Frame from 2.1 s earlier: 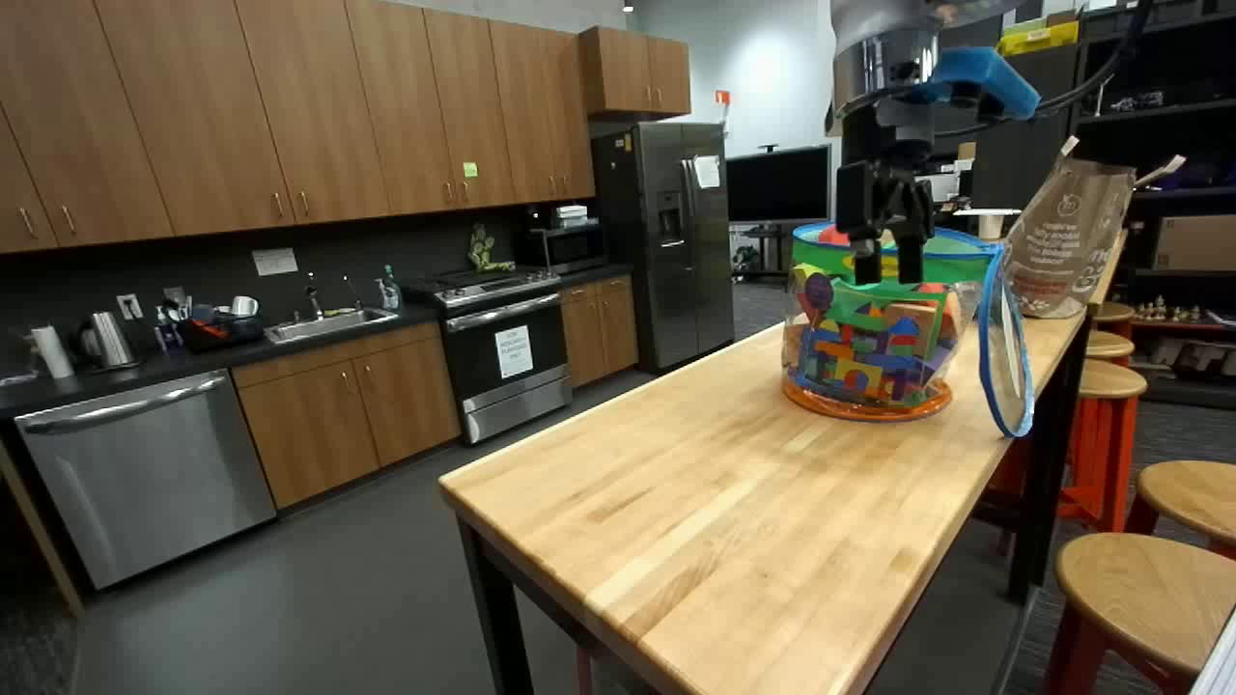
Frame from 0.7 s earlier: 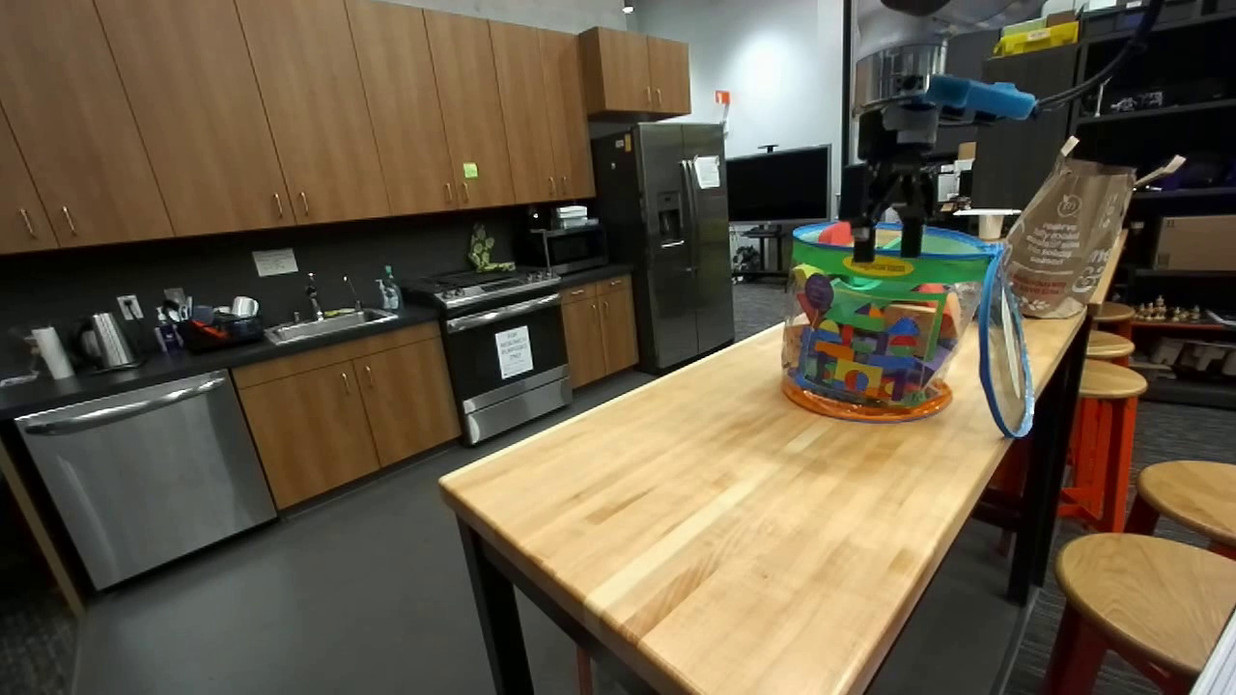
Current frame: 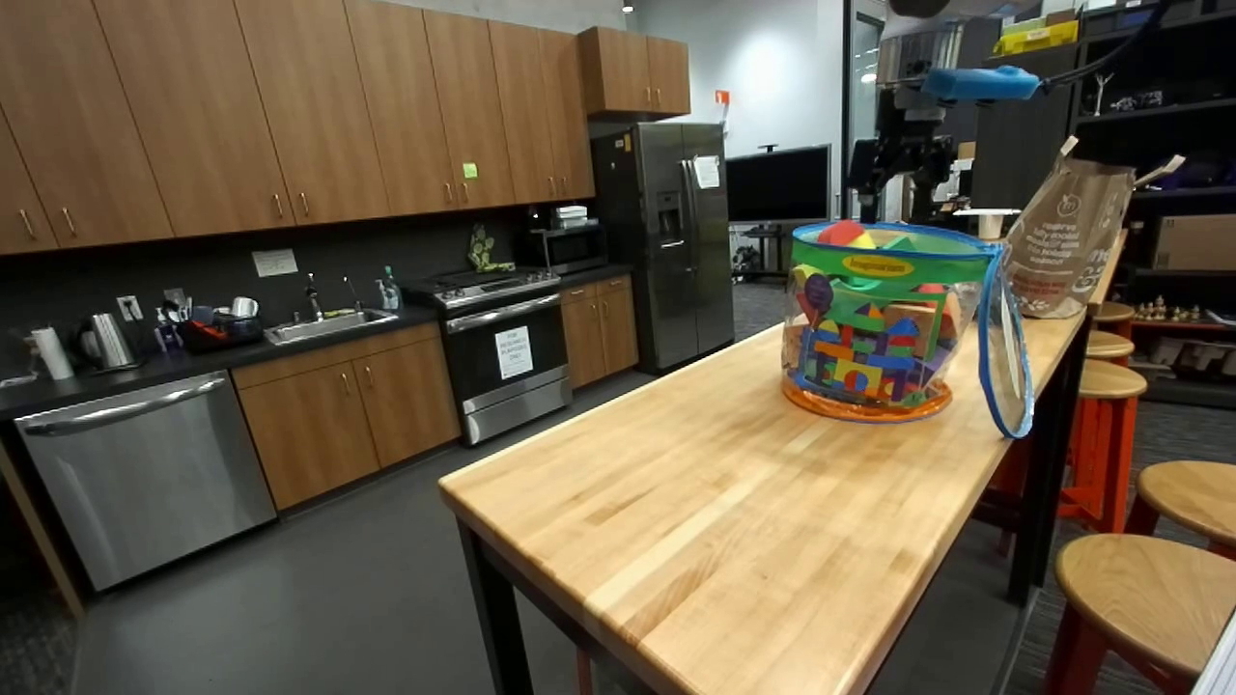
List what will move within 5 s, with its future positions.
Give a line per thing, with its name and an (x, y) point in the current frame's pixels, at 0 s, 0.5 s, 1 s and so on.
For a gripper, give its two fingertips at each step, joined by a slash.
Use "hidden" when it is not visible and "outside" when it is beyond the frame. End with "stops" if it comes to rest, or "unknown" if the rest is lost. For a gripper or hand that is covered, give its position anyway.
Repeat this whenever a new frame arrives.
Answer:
large green arch block: (881, 263) (881, 263) (881, 263) (881, 263) (881, 261) (882, 253) (883, 245) (869, 212) (850, 183) (792, 261) (780, 317)
gripper: (917, 221)/(870, 227) (938, 225)/(884, 236) (929, 236)/(872, 249) (946, 244)/(889, 261) (947, 259)/(892, 274) (932, 262)/(899, 271) (928, 235)/(895, 243) (929, 179)/(893, 186) (904, 162)/(868, 169) (844, 232)/(811, 237) (831, 308)/(801, 314)

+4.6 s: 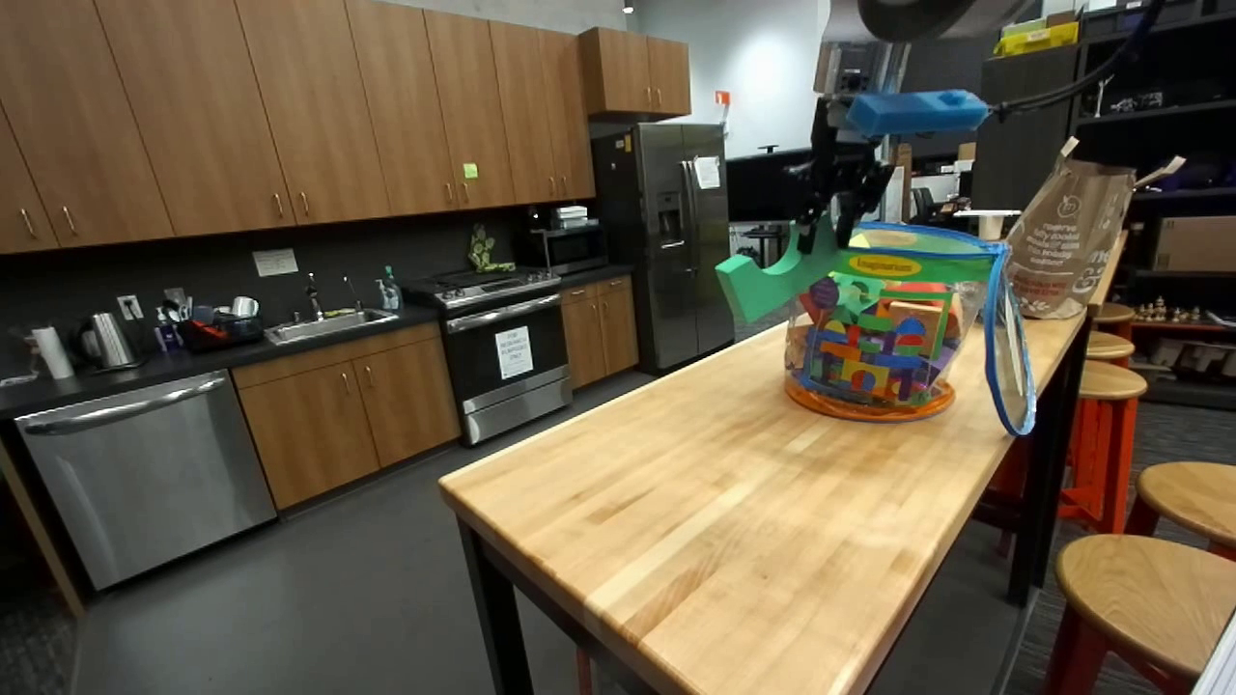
large green arch block: (780, 276) (780, 327) (803, 403) (827, 448) stops
gripper: (837, 248)/(806, 253) (831, 318)/(802, 324) (839, 316)/(799, 323) (862, 261)/(810, 266) (891, 211)/(835, 212) (895, 218)/(837, 215) (884, 226)/(828, 222) (868, 232)/(815, 228) (857, 229)/(806, 226) (866, 238)/(815, 237) (863, 240)/(812, 239)

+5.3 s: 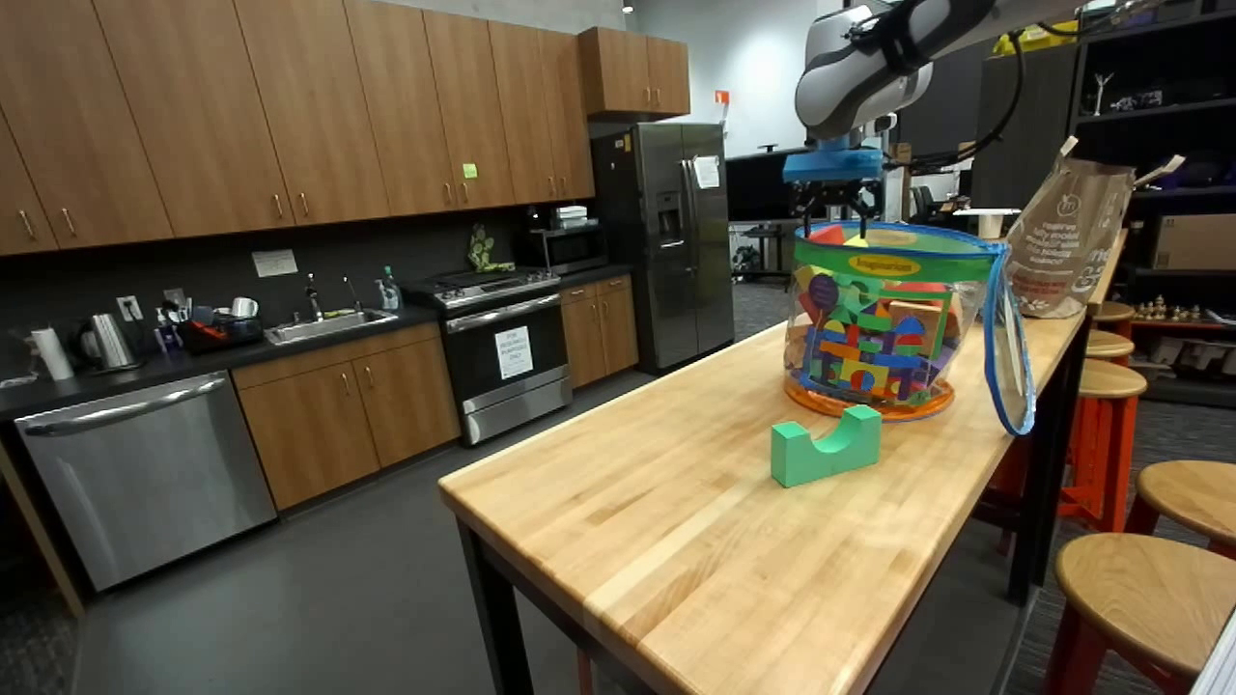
red arch block: (827, 249) (831, 252) (838, 270) (844, 280) stops
gripper: (861, 238)/(811, 237) (857, 244)/(807, 244) (854, 247)/(822, 248) (848, 255)/(845, 255) (864, 264)/(843, 265) (893, 235)/(842, 239) (907, 247)/(848, 251) (908, 264)/(850, 267) (913, 284)/(854, 288) (894, 293)/(865, 295) (892, 281)/(867, 282)

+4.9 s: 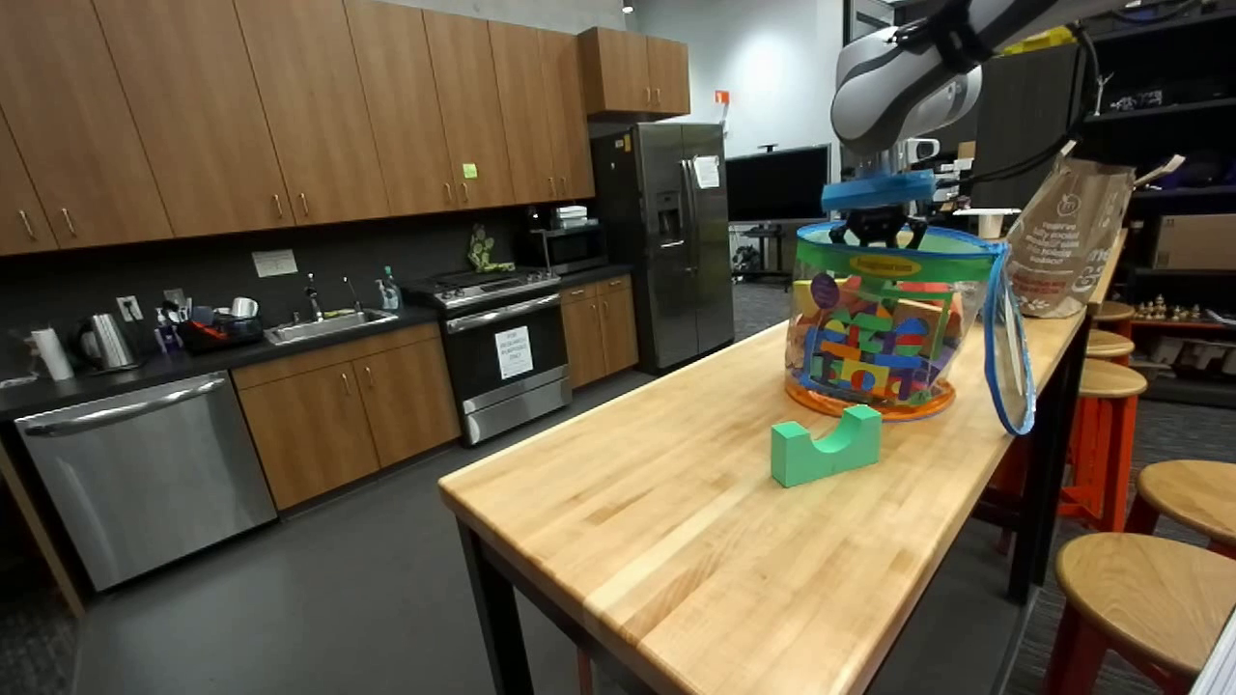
small green block: (871, 288) (871, 245) (859, 201) (822, 209) (819, 270) (831, 320) (836, 343) (840, 366) (837, 381) (819, 372) (802, 416)
gripper: (893, 285)/(868, 287) (893, 243)/(868, 243) (876, 198)/(849, 198) (837, 207)/(809, 206) (835, 267)/(805, 268) (849, 313)/(818, 315) (855, 344)/(824, 344) (860, 368)/(830, 366) (851, 377)/(824, 375) (831, 364)/(806, 362) (829, 345)/(787, 342)

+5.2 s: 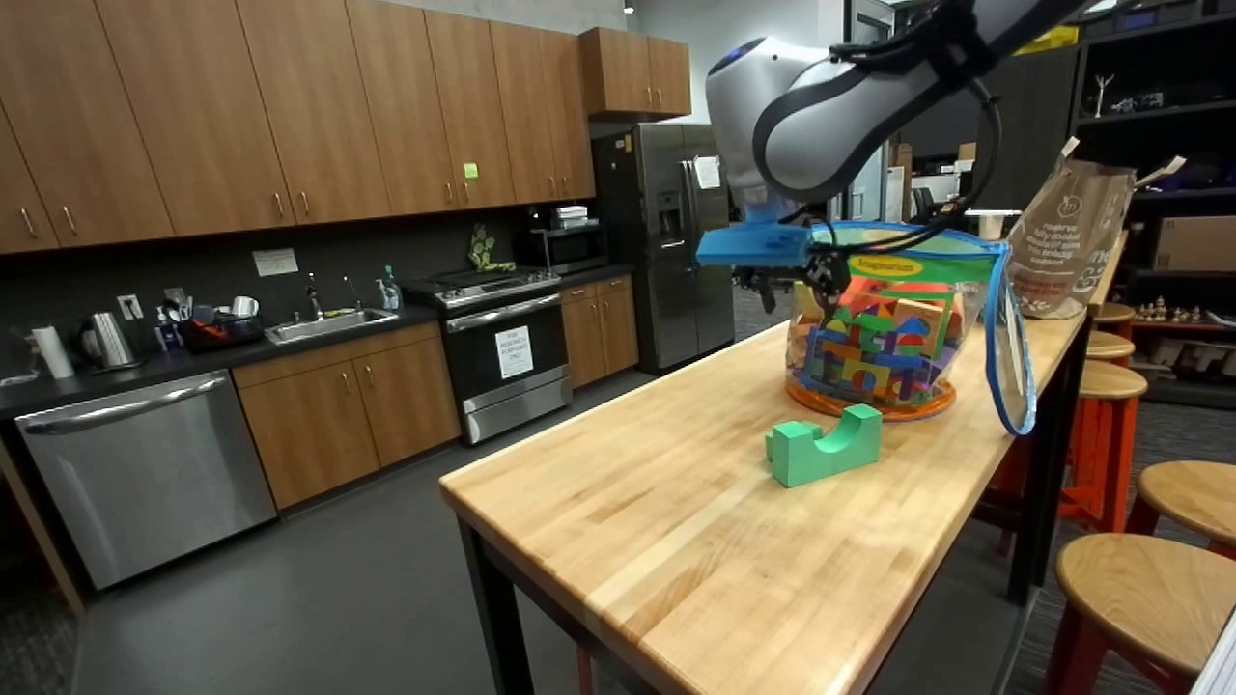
red arch block: (850, 290) (850, 290) (850, 290) (850, 290) (850, 290) (850, 290) (849, 285) (853, 256) (852, 210) (826, 209) (783, 252)
gripper: (828, 316)/(774, 312) (845, 236)/(784, 233) (878, 229)/(818, 224) (892, 242)/(835, 237) (892, 259)/(837, 255) (889, 273)/(837, 268) (870, 284)/(843, 281) (868, 252)/(846, 249) (872, 204)/(850, 200) (841, 173)/(817, 167) (781, 201)/(754, 194)

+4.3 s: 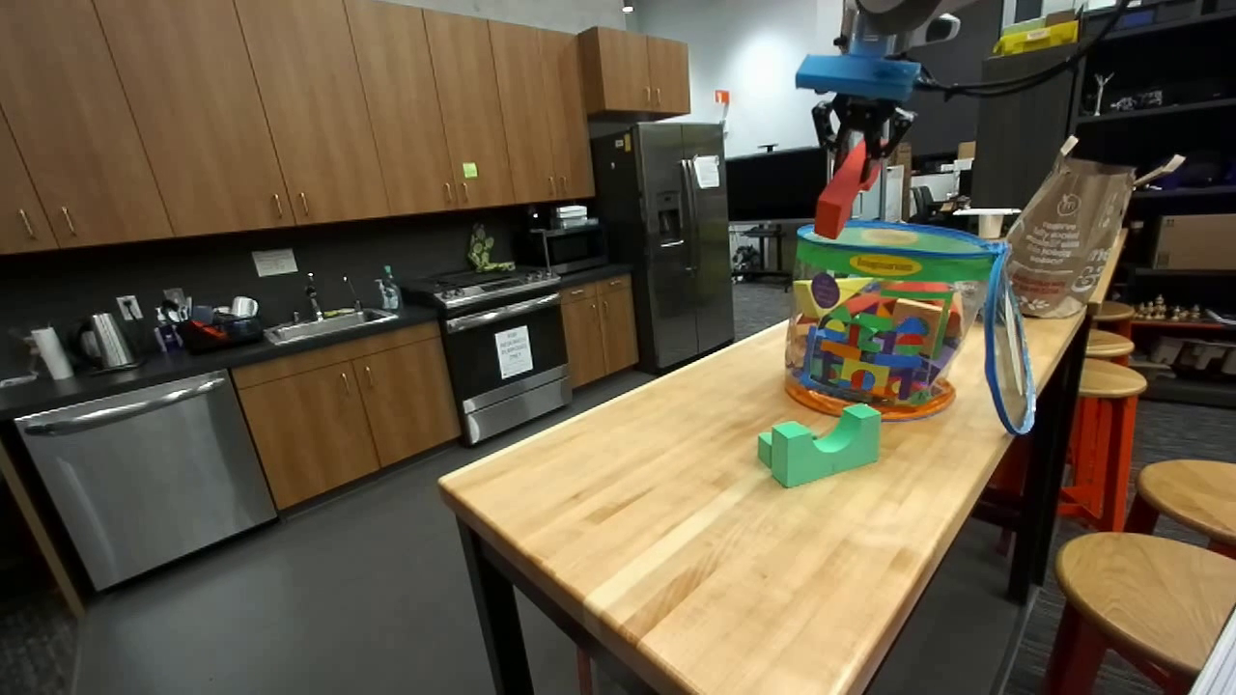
red arch block: (846, 189) (803, 232) (760, 275) (719, 316) (696, 335) (674, 354) (654, 372) (647, 381) (640, 392) (634, 408) (628, 424)
gripper: (862, 183)/(838, 178) (808, 179)/(783, 173) (762, 235)/(734, 228) (741, 304)/(710, 297) (712, 347)/(683, 339) (677, 355)/(651, 347) (669, 361)/(646, 355) (660, 365)/(639, 359) (653, 383)/(633, 378) (649, 398)/(630, 394) (639, 414)/(621, 409)

